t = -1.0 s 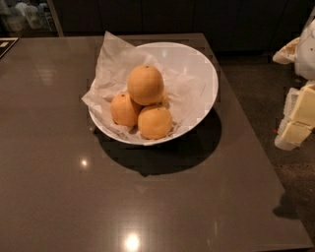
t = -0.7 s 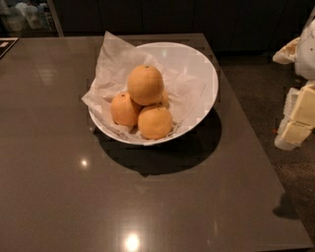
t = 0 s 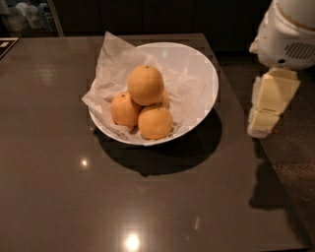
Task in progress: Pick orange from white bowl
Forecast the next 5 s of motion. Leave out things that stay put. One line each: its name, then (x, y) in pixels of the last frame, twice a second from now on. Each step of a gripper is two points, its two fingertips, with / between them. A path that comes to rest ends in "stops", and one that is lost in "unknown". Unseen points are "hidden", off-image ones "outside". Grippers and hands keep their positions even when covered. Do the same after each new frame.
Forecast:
robot gripper: (257, 133)/(252, 49) (232, 121)/(229, 41) (223, 115)/(221, 36) (209, 107)/(199, 31) (200, 107)/(188, 35) (188, 106)/(178, 40) (180, 104)/(172, 44) (174, 107)/(165, 51) (165, 112)/(153, 58) (160, 113)/(151, 63) (156, 108)/(150, 65)

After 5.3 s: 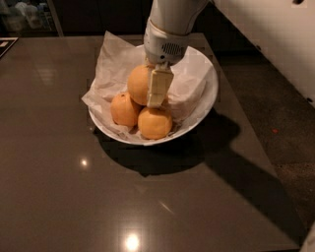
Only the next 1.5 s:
robot gripper: (153, 104)/(149, 67) (152, 105)/(148, 64) (149, 106)/(145, 64) (148, 112)/(146, 67)

